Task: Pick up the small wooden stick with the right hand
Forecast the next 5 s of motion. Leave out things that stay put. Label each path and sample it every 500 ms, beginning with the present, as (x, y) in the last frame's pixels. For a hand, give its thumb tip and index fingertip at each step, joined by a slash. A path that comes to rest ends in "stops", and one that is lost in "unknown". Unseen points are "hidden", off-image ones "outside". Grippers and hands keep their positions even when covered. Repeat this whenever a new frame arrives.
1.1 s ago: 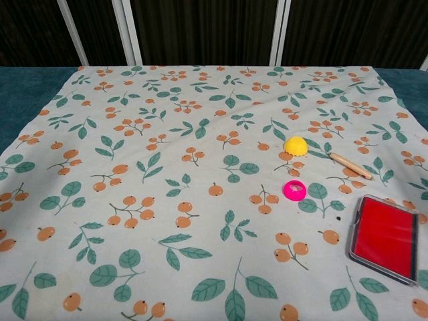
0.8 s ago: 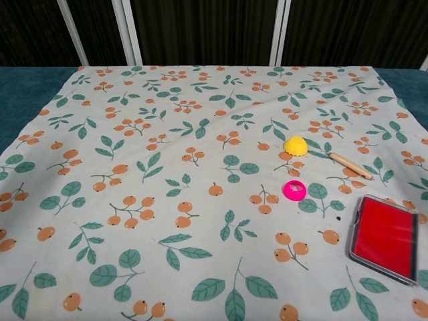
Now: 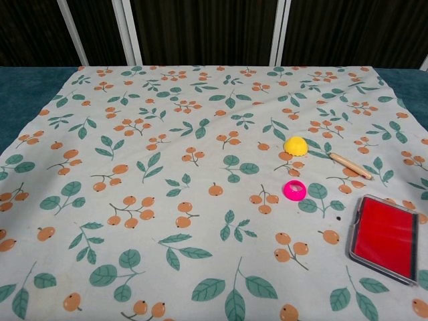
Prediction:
small wooden stick: (351, 166) (351, 166) (351, 166) (351, 166) (351, 166) (351, 166) (350, 166) (349, 167) (346, 165) (349, 141) (357, 102)
right robot hand: outside outside (412, 154)/(405, 132) (368, 156)/(364, 144) (363, 171)/(362, 155) (358, 173)/(357, 159) (353, 173)/(353, 162) (354, 172)/(354, 164) (352, 168)/(351, 162) (355, 145)/(354, 138) (364, 108)/(362, 99)

